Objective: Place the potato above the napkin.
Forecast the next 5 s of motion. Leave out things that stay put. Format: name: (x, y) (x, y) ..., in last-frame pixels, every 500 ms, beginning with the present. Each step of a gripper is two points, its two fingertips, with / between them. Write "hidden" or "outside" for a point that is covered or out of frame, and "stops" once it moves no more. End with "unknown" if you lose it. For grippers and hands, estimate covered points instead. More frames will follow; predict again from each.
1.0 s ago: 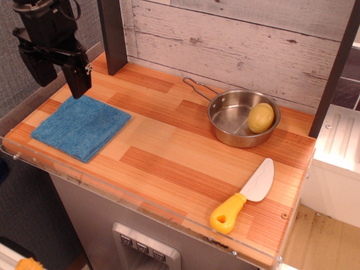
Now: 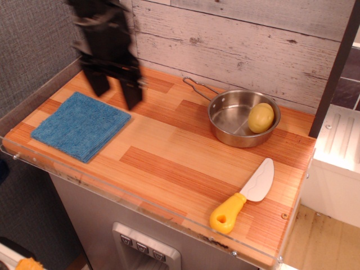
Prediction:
yellow potato: (261, 118) (261, 118) (261, 118) (257, 110) (253, 107) (254, 104) (255, 101) (252, 93) (232, 57) (154, 50) (127, 67)
steel pan with wire handle: (242, 117) (242, 117) (242, 117) (244, 114) (245, 114) (246, 111) (249, 108) (254, 110) stops
black robot gripper: (102, 93)/(133, 106) (197, 91)/(228, 107) (226, 101)/(256, 117) (231, 107)/(261, 123) (231, 116)/(262, 130) (233, 115)/(262, 128) (237, 109)/(263, 121) (236, 100)/(260, 111) (218, 65)/(242, 75) (140, 59)/(164, 68) (115, 76)/(136, 84)

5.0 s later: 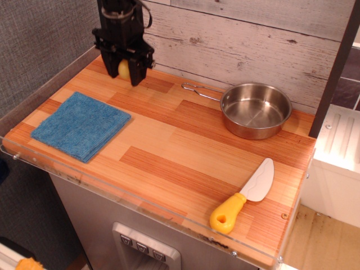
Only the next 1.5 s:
yellow potato: (127, 67) (125, 82) (133, 86) (143, 90)
black robot gripper: (115, 76)/(136, 84) (106, 82)/(132, 90) (94, 69)/(125, 79) (84, 48)/(116, 58)

